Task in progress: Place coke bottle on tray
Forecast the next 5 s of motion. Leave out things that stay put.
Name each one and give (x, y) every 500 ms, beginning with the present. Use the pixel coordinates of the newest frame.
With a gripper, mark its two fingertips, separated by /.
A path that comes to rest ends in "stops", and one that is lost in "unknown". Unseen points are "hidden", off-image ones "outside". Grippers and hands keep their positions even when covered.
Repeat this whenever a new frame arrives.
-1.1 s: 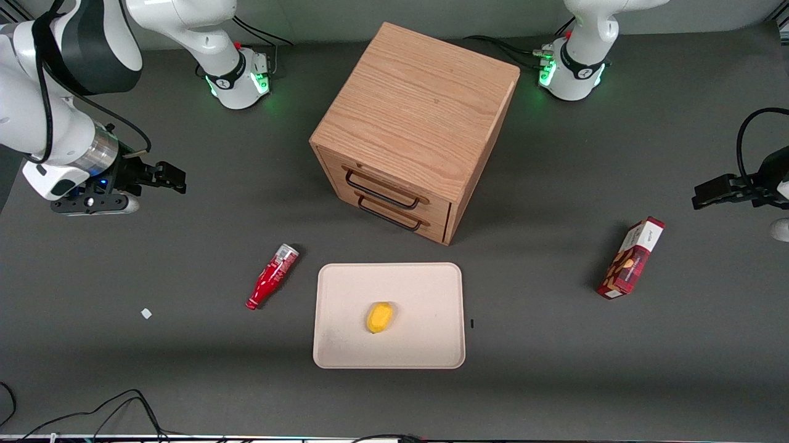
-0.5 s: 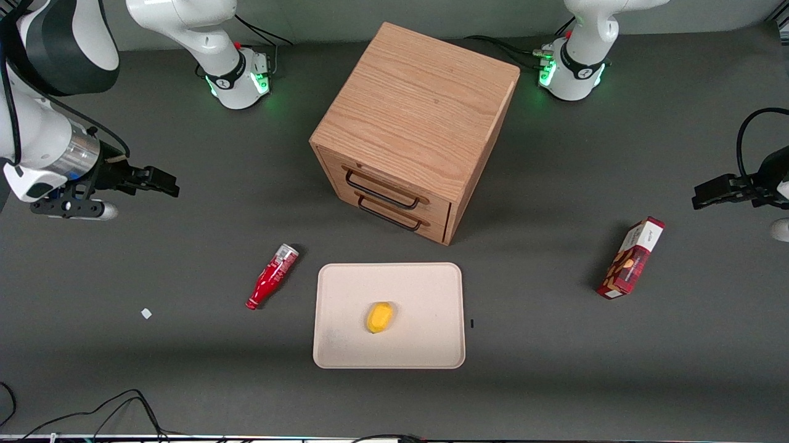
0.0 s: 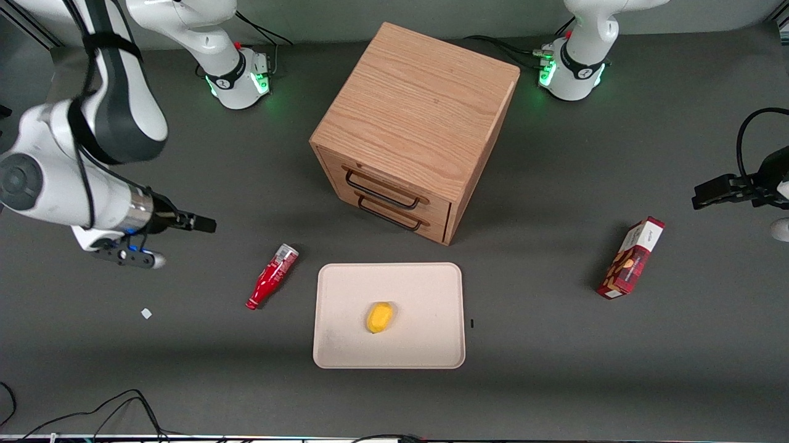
red coke bottle: (272, 276) (272, 276) (272, 276) (272, 276) (272, 276) (266, 273) (259, 270) (248, 262) (220, 233) (261, 267) (312, 291)
gripper: (177, 220)/(213, 227) (217, 256)/(248, 269) (250, 268)/(278, 283) (259, 271)/(284, 288) (260, 273)/(284, 288) (265, 276)/(280, 285) (264, 276)/(280, 286) (237, 260)/(254, 270) (210, 233)/(232, 244) (253, 267)/(275, 277) (306, 299)/(326, 306)

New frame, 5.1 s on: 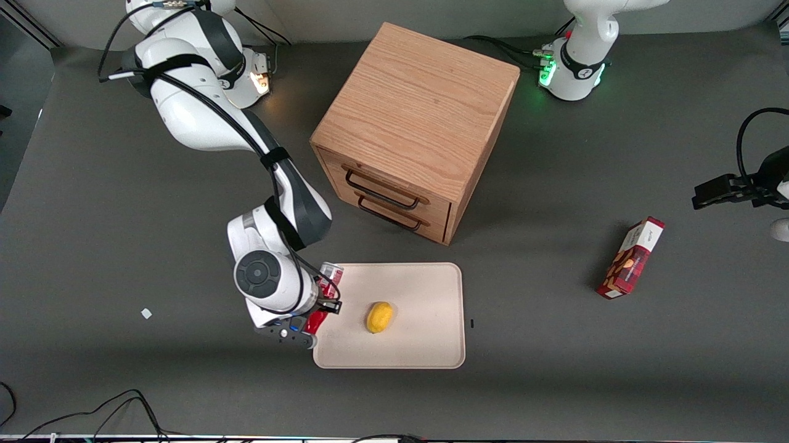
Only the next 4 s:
red coke bottle: (324, 297) (332, 305) (337, 312) stops
gripper: (312, 302)/(332, 309) (326, 311)/(346, 312) (326, 317)/(346, 316) (321, 319)/(346, 318) (316, 319)/(349, 317) (316, 319)/(349, 318) (279, 309)/(316, 310) (206, 253)/(246, 257) (152, 192)/(192, 197)

